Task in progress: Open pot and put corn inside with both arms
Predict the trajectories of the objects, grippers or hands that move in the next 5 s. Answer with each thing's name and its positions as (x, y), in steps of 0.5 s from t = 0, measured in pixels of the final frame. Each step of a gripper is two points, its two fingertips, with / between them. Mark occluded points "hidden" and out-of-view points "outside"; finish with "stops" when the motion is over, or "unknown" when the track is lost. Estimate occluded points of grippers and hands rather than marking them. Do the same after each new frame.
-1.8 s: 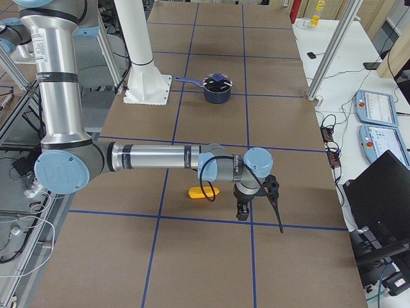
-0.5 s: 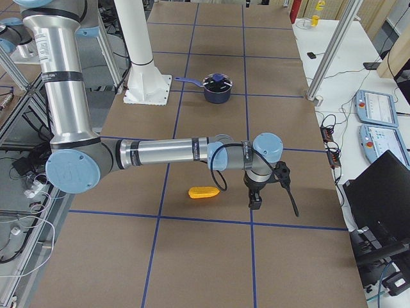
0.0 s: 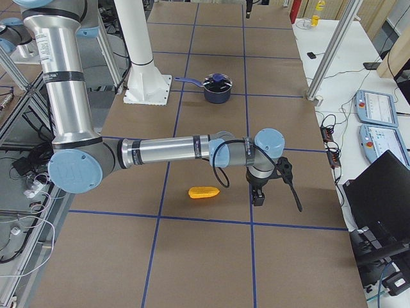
robot's left gripper: (244, 15)/(244, 20) (235, 35)/(235, 41) (225, 53)/(225, 61) (218, 67)/(217, 75) (218, 71)/(217, 78) (218, 71)/(217, 78) (218, 70)/(217, 78) (218, 70)/(217, 78) (218, 71)/(217, 79) (217, 73)/(216, 81) (217, 75)/(216, 83)
robot's right gripper: (249, 181)/(254, 202) (249, 179)/(253, 200) (246, 181)/(251, 202) (245, 178)/(250, 200) (229, 169)/(232, 189) (218, 168)/(220, 186) (215, 182)/(216, 200) (211, 179)/(214, 196) (208, 179)/(210, 196) stops

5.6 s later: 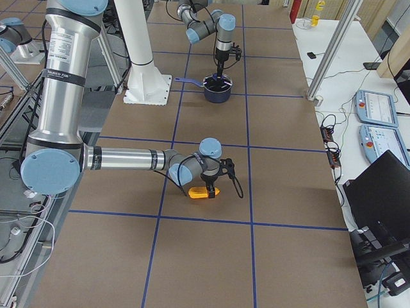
yellow corn cob: (204, 192) (204, 192) (204, 191) (205, 187) (206, 183) (210, 155) (215, 126) (218, 99) (215, 88) (212, 78) (213, 79)
glass lid with blue knob: (217, 81) (223, 75) (228, 69) (232, 62) (235, 55) (235, 48) (235, 41) (234, 35) (233, 35) stops
robot's left gripper: (216, 77)/(216, 82) (218, 74)/(217, 78) (226, 65)/(226, 69) (231, 59)/(231, 63) (234, 50)/(233, 54) (234, 40)/(232, 44) (234, 34)/(231, 38) (234, 30)/(231, 33) (233, 29)/(230, 32) (231, 31)/(228, 34) (233, 34)/(230, 37)
robot's right gripper: (207, 179)/(210, 196) (205, 182)/(209, 198) (200, 186)/(204, 200) (199, 189)/(202, 197) (203, 181)/(205, 189) (212, 157)/(215, 164) (216, 129)/(219, 136) (215, 95)/(217, 101) (211, 80)/(213, 86) (209, 77)/(211, 82) (209, 77)/(211, 82)

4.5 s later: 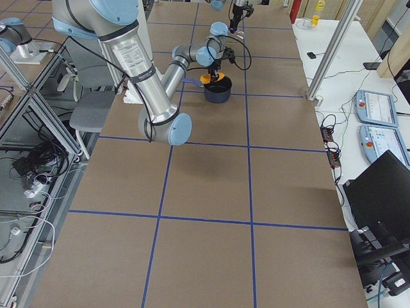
yellow corn cob: (212, 78) (213, 79) (213, 80) (214, 81) (215, 84) (216, 87) stops
glass lid with blue knob: (233, 36) (233, 38) (234, 40) (234, 42) (234, 44) (234, 47) stops
robot's left gripper: (231, 31)/(228, 34) (233, 34)/(230, 37) (234, 36)/(231, 39) (233, 37)/(231, 40) (233, 38)/(231, 41) (233, 42)/(230, 44) (233, 43)/(231, 46) (234, 42)/(230, 46) (237, 34)/(233, 38) (240, 13)/(238, 18) (235, 3)/(232, 8)
robot's right gripper: (209, 77)/(211, 82) (209, 77)/(211, 82) (212, 78)/(214, 83) (211, 78)/(214, 84) (210, 74)/(215, 85) (210, 74)/(214, 86) (210, 75)/(214, 86) (210, 75)/(214, 87) (212, 75)/(217, 87) (220, 76)/(224, 88) (240, 82)/(244, 95)

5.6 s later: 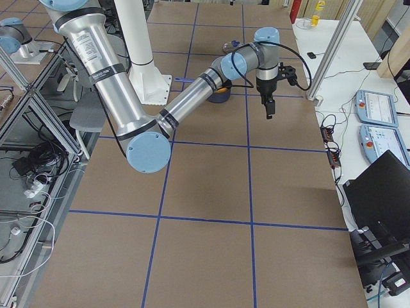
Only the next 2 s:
robot's right gripper: (263, 104)/(268, 118) (246, 145)/(249, 163) (226, 176)/(224, 196) (216, 191)/(214, 213) (216, 191)/(214, 213)

